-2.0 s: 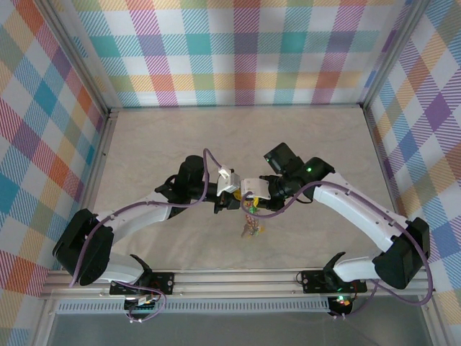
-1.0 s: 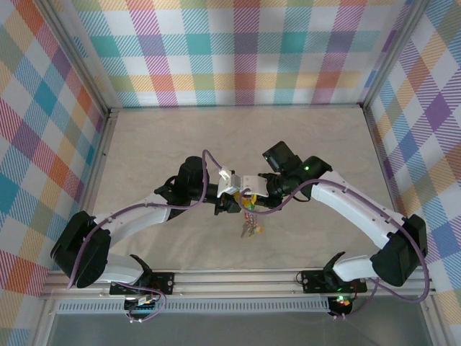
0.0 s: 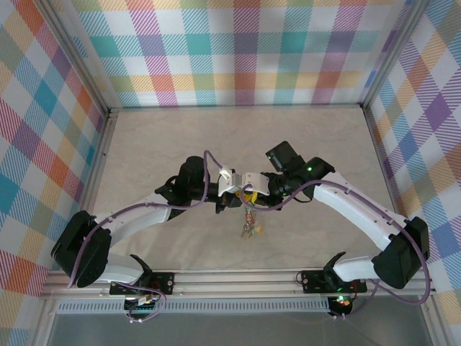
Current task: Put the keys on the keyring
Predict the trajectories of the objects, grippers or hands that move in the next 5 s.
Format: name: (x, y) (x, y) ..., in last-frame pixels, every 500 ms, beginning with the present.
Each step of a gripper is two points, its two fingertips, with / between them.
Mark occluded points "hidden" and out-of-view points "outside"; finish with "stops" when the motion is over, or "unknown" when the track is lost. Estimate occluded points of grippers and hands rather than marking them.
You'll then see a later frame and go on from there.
robot's left gripper: (250, 197)/(250, 199) (250, 201)/(250, 201) (251, 200)/(251, 200) (253, 196)/(253, 196) (254, 194)/(254, 194) (254, 193)/(254, 193) (254, 193)/(254, 193) (254, 193)/(254, 193) (251, 194)/(252, 200) (255, 193)/(255, 199) (260, 195)/(260, 196)
robot's right gripper: (253, 200)/(253, 199) (255, 197)/(255, 191) (257, 203)/(257, 196) (257, 204)/(257, 199) (255, 204)/(255, 199) (262, 200)/(263, 193) (256, 199)/(257, 193) (256, 196)/(256, 196) (259, 197)/(259, 197) stops

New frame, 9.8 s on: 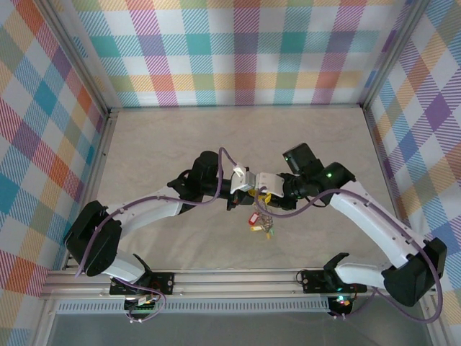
large metal keyring with tagged keys: (264, 212) (259, 208) (259, 205) (260, 201) (260, 202) (260, 203) (260, 203) (261, 206) stops
robot's left gripper: (263, 197)/(263, 197) (259, 194)/(259, 194) (259, 190)/(259, 190) (260, 186)/(260, 186) (260, 186)/(260, 186) (261, 186)/(261, 186) (262, 187)/(262, 187) (259, 191)/(259, 197) (258, 197)/(258, 198) (257, 198)/(257, 198) (258, 194)/(258, 194)
robot's right gripper: (266, 200)/(267, 196) (268, 198)/(269, 192) (264, 199)/(265, 192) (268, 196)/(270, 188) (266, 192)/(268, 186) (264, 193)/(265, 187) (263, 190)/(263, 190) (262, 191)/(262, 190) (259, 196)/(259, 196) (265, 196)/(265, 189) (267, 200)/(267, 195)

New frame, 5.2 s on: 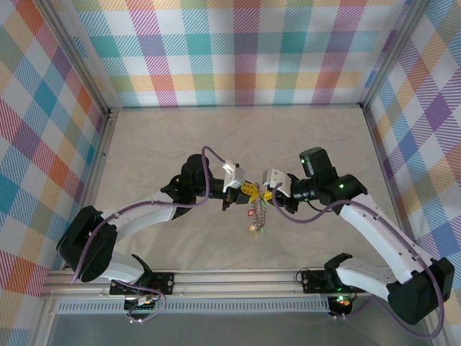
large metal keyring with tagged keys: (259, 208) (255, 204) (255, 204) (257, 205) (258, 205) (256, 204) (256, 205) (257, 205) (258, 197) (259, 190) (258, 182)
robot's left gripper: (258, 193)/(258, 194) (258, 191)/(258, 192) (258, 191)/(258, 191) (257, 192)/(257, 192) (257, 192)/(257, 192) (258, 192)/(258, 192) (258, 192)/(258, 192) (257, 195)/(257, 195) (256, 192)/(257, 192) (234, 163)/(243, 177) (148, 175)/(175, 169)
robot's right gripper: (264, 198)/(264, 197) (260, 198)/(260, 196) (263, 197)/(264, 192) (265, 204)/(268, 192) (261, 205)/(265, 192) (259, 204)/(260, 196) (259, 201)/(259, 200) (264, 196)/(264, 196) (268, 189)/(268, 189) (269, 169)/(269, 169) (267, 155)/(267, 155)

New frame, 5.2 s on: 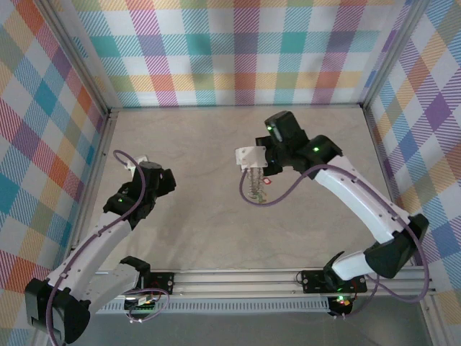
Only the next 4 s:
large metal keyring with tagged keys: (256, 180) (210, 190) (223, 199) (248, 198) (257, 202) stops
robot's left gripper: (137, 184)/(164, 175) (116, 191)/(142, 177) (117, 195)/(142, 180) (126, 191)/(150, 177) (133, 171)/(157, 161) (133, 185)/(157, 175) (132, 186)/(157, 182) (142, 184)/(166, 181) (150, 174)/(173, 173)
robot's right gripper: (253, 156)/(253, 156) (217, 169)/(217, 169) (233, 182)/(233, 182) (275, 194)/(275, 194) (286, 200)/(288, 197) (290, 192)/(296, 182) (296, 173)/(323, 164) (298, 183)/(324, 179) (300, 176)/(325, 173)

